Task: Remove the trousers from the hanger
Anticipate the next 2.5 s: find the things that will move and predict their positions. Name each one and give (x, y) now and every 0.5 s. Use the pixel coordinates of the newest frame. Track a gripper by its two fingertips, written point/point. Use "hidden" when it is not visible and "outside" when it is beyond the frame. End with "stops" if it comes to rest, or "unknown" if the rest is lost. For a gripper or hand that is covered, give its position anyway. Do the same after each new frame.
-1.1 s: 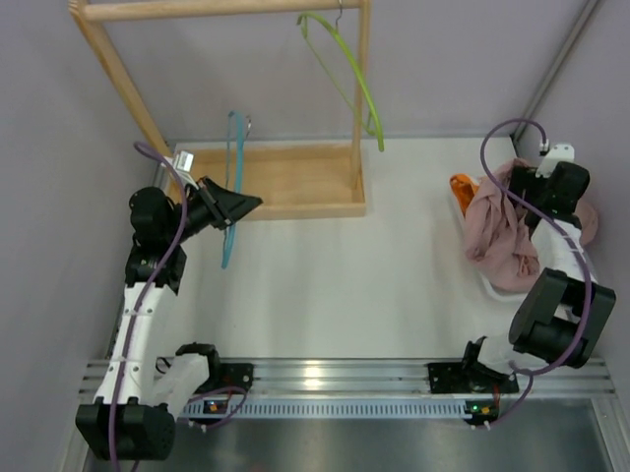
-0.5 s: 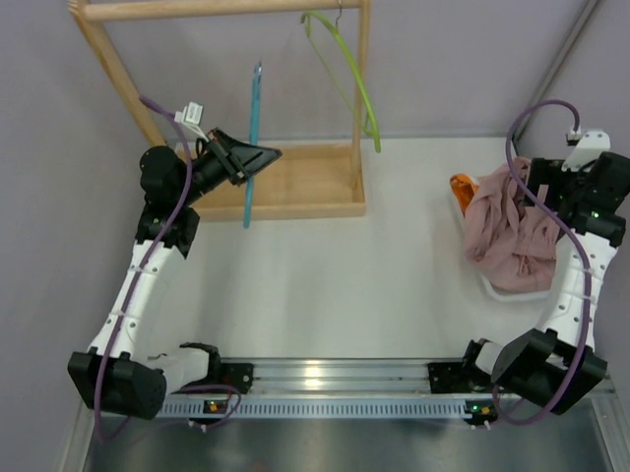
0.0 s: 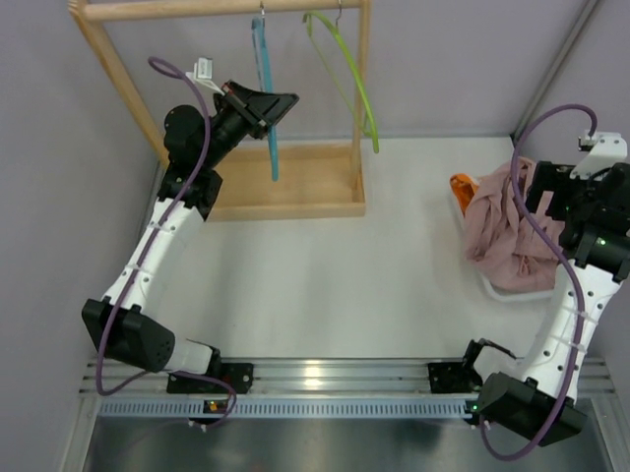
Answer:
blue hanger: (267, 96) (280, 81) (299, 78) (312, 77) stops
robot's left gripper: (294, 97)/(294, 96) (305, 69)/(305, 68) (332, 77)/(333, 76) (330, 100)/(338, 91) (287, 127)/(302, 113) (226, 181)/(251, 172)
robot's right gripper: (531, 191)/(578, 196) (529, 193)/(574, 201) (524, 200)/(569, 208) (517, 202)/(560, 209) (508, 211)/(549, 216) (473, 213)/(507, 215)

